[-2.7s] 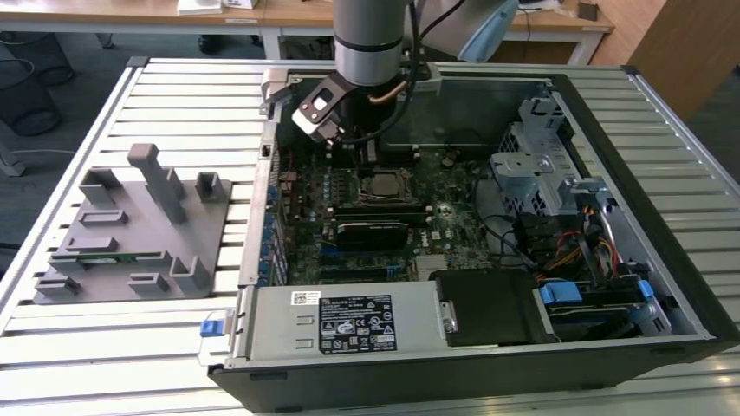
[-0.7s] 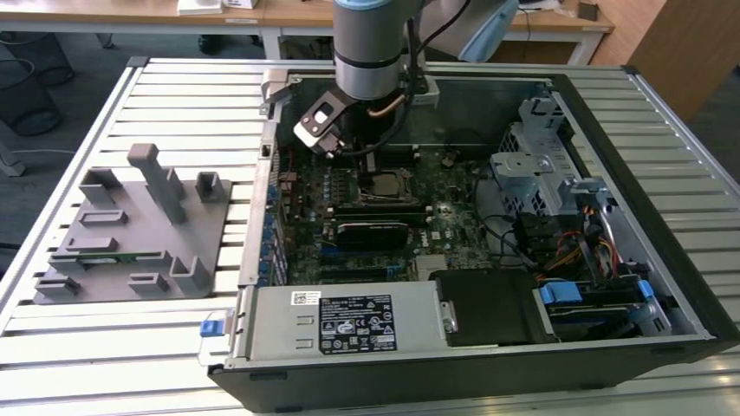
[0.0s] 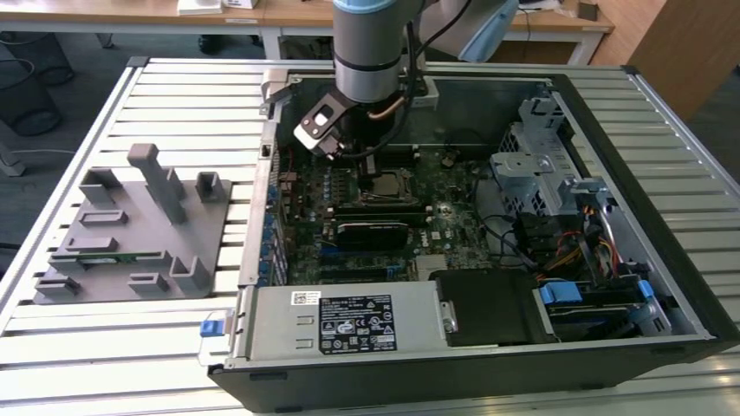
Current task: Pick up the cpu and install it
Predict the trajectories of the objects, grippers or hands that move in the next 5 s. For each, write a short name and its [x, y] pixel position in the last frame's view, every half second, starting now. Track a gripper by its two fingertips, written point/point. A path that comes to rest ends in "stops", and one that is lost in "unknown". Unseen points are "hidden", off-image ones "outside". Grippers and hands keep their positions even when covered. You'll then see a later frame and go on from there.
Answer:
gripper: [363, 191]/[363, 190] [363, 191]/[363, 190] [364, 189]/[363, 189] [364, 185]/[364, 185] [365, 186]/[365, 185] [371, 186]/[370, 185] [374, 186]/[374, 185] [377, 185]/[377, 185] stops

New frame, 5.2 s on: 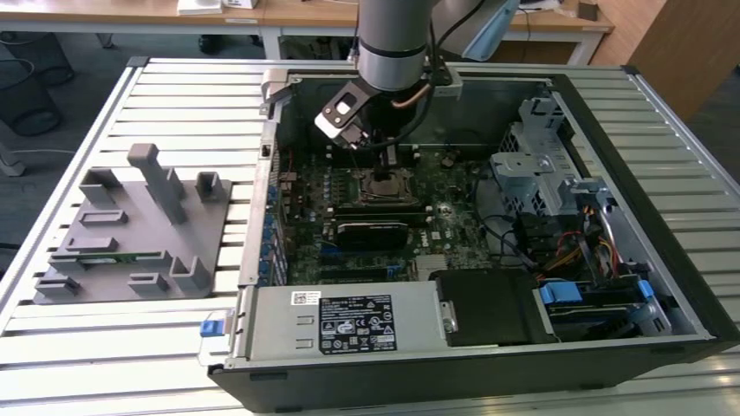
gripper: [380, 183]/[380, 183] [380, 182]/[380, 181] [380, 180]/[380, 180] [380, 177]/[380, 177] [381, 172]/[381, 172] [381, 166]/[381, 166] stops

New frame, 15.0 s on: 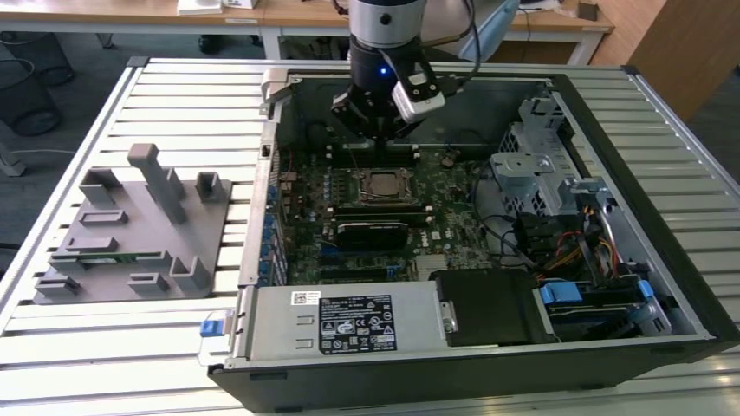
gripper: [378, 163]/[378, 163] [376, 163]/[376, 163] [376, 163]/[376, 163] [367, 163]/[367, 163] [356, 165]/[356, 165] [348, 166]/[348, 166] [346, 164]/[346, 164] [343, 163]/[343, 163] [341, 160]/[340, 160] stops

